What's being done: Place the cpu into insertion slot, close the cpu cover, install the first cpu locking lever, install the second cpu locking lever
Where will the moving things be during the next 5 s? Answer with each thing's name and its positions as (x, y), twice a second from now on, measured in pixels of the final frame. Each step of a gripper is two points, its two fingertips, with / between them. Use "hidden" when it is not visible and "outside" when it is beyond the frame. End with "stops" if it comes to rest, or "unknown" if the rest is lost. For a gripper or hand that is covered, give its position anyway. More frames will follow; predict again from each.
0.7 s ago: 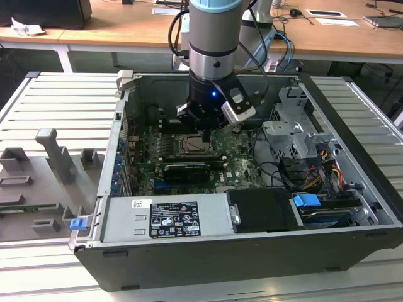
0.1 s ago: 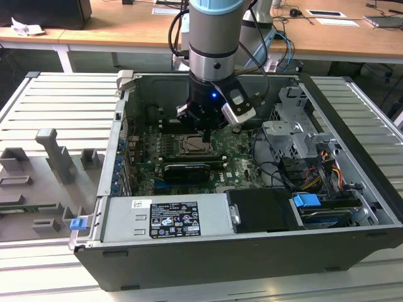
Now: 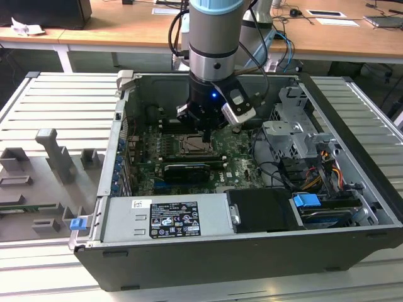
gripper: (206, 144)/(206, 144) (206, 145)/(206, 145) (205, 147)/(205, 147) (205, 148)/(205, 148) (205, 149)/(204, 149) (204, 148)/(204, 148) (202, 148)/(202, 148) (201, 149)/(201, 149) (200, 149)/(200, 149) (194, 152)/(193, 152) (189, 154)/(189, 154)

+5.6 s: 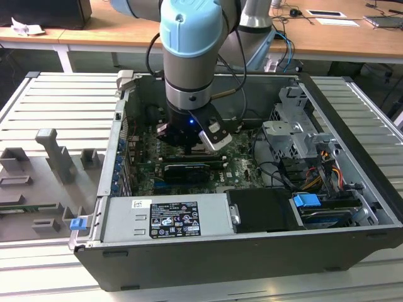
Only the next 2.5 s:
gripper: (187, 156)/(187, 156) (181, 156)/(181, 156) (180, 157)/(179, 157) (179, 158)/(178, 158) (178, 154)/(178, 154) (178, 152)/(177, 152)

